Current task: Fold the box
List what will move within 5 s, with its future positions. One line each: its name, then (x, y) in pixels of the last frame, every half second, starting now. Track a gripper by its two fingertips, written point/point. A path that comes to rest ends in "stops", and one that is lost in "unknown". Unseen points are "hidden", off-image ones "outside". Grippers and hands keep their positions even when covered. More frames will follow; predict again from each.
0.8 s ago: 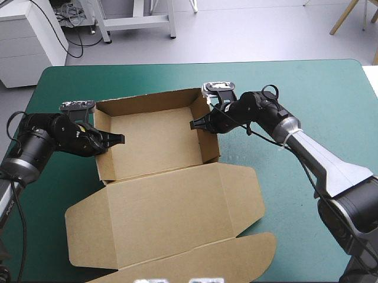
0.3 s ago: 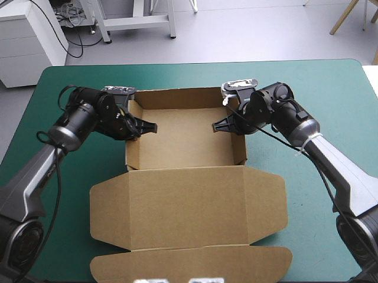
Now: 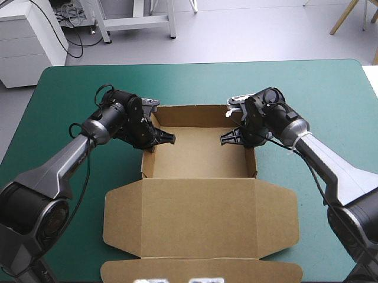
brown cardboard box: (200, 200) (202, 202) (203, 204) (203, 204) (203, 204) (203, 204) (204, 206) (226, 198) (284, 174) (301, 175) (317, 176)
left gripper: (151, 150)/(147, 149) (163, 142)/(148, 137) (167, 125)/(145, 118) (140, 91)/(124, 82) (108, 150)/(97, 127) (88, 229)/(76, 203) (85, 265)/(74, 243) (85, 265)/(75, 244) (83, 265)/(72, 244) (78, 260)/(62, 242) (72, 254)/(52, 240)
right gripper: (246, 147)/(250, 146) (245, 141)/(259, 137) (245, 134)/(268, 128) (249, 127)/(274, 126) (238, 141)/(262, 141) (241, 153)/(260, 152) (249, 152)/(253, 151) (272, 149)/(276, 149) (339, 140)/(343, 141) outside outside

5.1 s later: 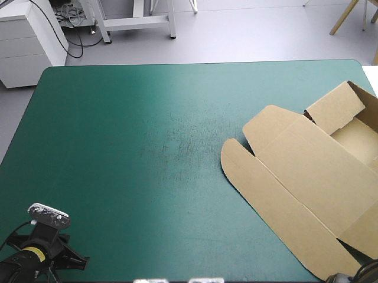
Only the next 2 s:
brown cardboard box: (321, 176) (313, 172) (318, 170) stops
right gripper: outside outside (367, 192)/(374, 198) (329, 232)/(361, 232) (324, 239)/(356, 235)

